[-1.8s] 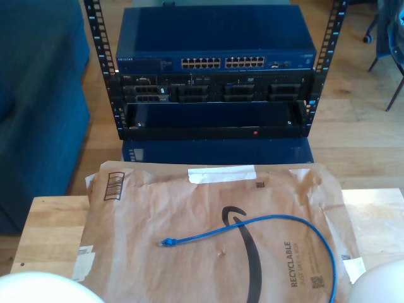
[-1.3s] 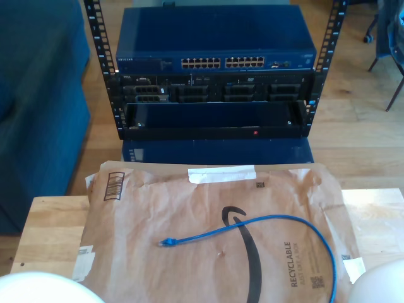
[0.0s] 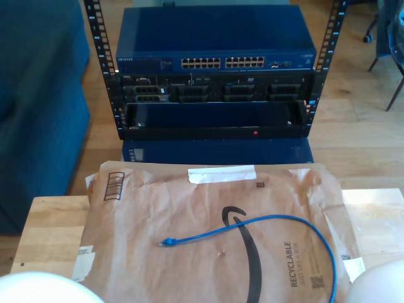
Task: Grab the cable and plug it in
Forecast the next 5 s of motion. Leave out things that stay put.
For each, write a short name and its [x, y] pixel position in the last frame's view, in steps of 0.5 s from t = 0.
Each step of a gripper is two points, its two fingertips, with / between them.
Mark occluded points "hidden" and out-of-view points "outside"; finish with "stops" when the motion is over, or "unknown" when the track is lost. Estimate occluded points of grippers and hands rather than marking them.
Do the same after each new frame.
blue ethernet cable: [271, 240] [271, 240] [271, 240] [271, 240] [271, 240] [271, 240] [271, 240] [279, 236] [322, 222] [361, 220] [349, 199]
robot's left gripper: outside outside outside outside [13, 283]/[29, 242] [18, 283]/[32, 244] [20, 284]/[34, 245] [26, 278]/[41, 240] [109, 232]/[119, 197] [179, 195]/[188, 160] [201, 181]/[208, 144]
robot's right gripper: outside outside outside [333, 205]/[346, 245] [200, 215]/[207, 253] [185, 224]/[189, 258] [183, 231]/[184, 249] [176, 234]/[177, 237] [241, 182]/[241, 185] [307, 169]/[306, 172] [298, 114]/[297, 117]

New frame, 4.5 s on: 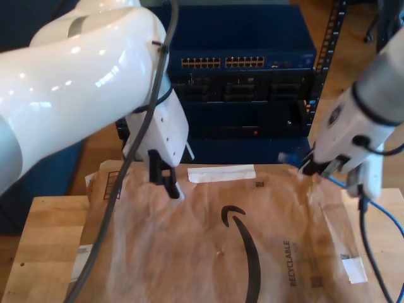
blue ethernet cable: [361, 220] [349, 199] [351, 184] [352, 182] [355, 196] [352, 195] [347, 191] [341, 187] [334, 186] [326, 184] [322, 183]
robot's left gripper: [179, 195]/[188, 160] [201, 181]/[208, 144] [254, 143]/[263, 102] [244, 106]/[250, 71] [248, 79]/[255, 40] [259, 68]/[272, 27] [256, 86]/[272, 47] [249, 98]/[260, 66] [245, 102]/[255, 71] [246, 101]/[254, 77] [245, 94]/[249, 80]
robot's right gripper: [307, 169]/[306, 172] [298, 114]/[297, 117] [313, 82]/[312, 85] [313, 75]/[312, 79] [309, 108]/[308, 111] [304, 136]/[304, 139] [301, 105]/[301, 109] [301, 90]/[300, 94] [277, 92]/[276, 95] [275, 94]/[274, 97] [274, 96]/[273, 99]

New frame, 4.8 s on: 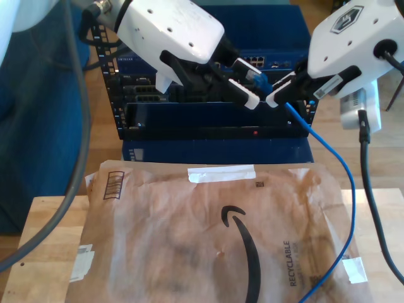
blue ethernet cable: [322, 183] [322, 183] [320, 184] [315, 182] [292, 171] [281, 161] [289, 152] [294, 146] [294, 145] stops
robot's left gripper: [248, 97]/[254, 80] [244, 92]/[248, 80] [246, 87]/[249, 77] [249, 86]/[250, 82] [222, 73]/[223, 70] [195, 54]/[197, 54] [186, 34]/[189, 34] [178, 28]/[183, 29] [175, 26]/[180, 27] [172, 22]/[177, 23] [171, 22]/[177, 22]
robot's right gripper: [274, 95]/[273, 99] [274, 96]/[273, 100] [272, 98]/[271, 101] [272, 97]/[271, 102] [290, 10]/[289, 69] outside/[289, 60] outside/[260, 63] outside/[198, 78] outside/[193, 58] [195, 0]/[194, 37] [194, 8]/[193, 32]

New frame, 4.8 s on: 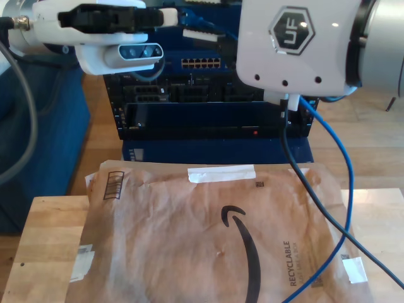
blue ethernet cable: [295, 144] [297, 143] [317, 157] [348, 180] [379, 204] [384, 211] [383, 213] [379, 213] [375, 212] [368, 207] [361, 201]
robot's left gripper: [172, 22]/[177, 22] [171, 23]/[176, 23] [151, 11]/[186, 16] [126, 74]/[135, 69] [14, 224]/[42, 191] outside outside outside outside stops
robot's right gripper: [195, 6]/[194, 32] [193, 15]/[193, 27] [182, 19]/[181, 30] [284, 28]/[282, 36] [314, 150]/[314, 156] [323, 160]/[322, 165] [316, 164]/[316, 169] [316, 176]/[316, 181] [303, 164]/[302, 169] [276, 109]/[276, 115] [276, 120]/[276, 125]

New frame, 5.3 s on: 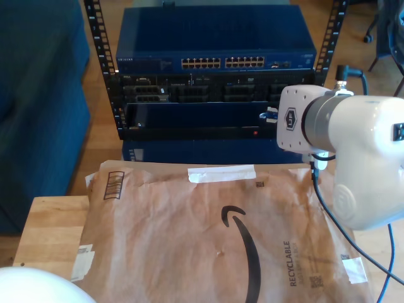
blue ethernet cable: [357, 197] [350, 193] [344, 189] [331, 175] [328, 175] [328, 172] [325, 169] [319, 166] stops
robot's right gripper: [276, 112]/[276, 118] [267, 93]/[267, 98] [268, 94]/[268, 100] [268, 74]/[267, 79] [269, 75]/[268, 79] [267, 71]/[267, 74] [265, 70]/[265, 74] [259, 66]/[259, 69] [264, 70]/[264, 73] [263, 69]/[263, 72] [261, 64]/[261, 67]

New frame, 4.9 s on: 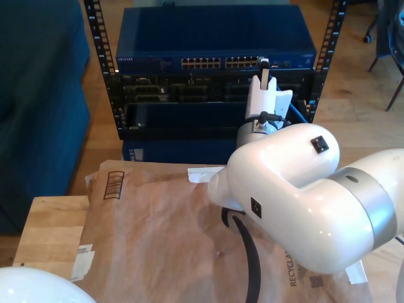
blue ethernet cable: [319, 165] [319, 166] [319, 165] [318, 165] [318, 165] [317, 165] [316, 165] [312, 165] [307, 167] [303, 168] [303, 168]
robot's right gripper: [262, 65]/[261, 68] [262, 69]/[261, 72] [262, 67]/[262, 70] [260, 66]/[260, 69] [260, 67]/[260, 70] [257, 65]/[257, 68] [261, 69]/[260, 78] [280, 71]/[278, 86] [310, 77]/[306, 100] outside outside

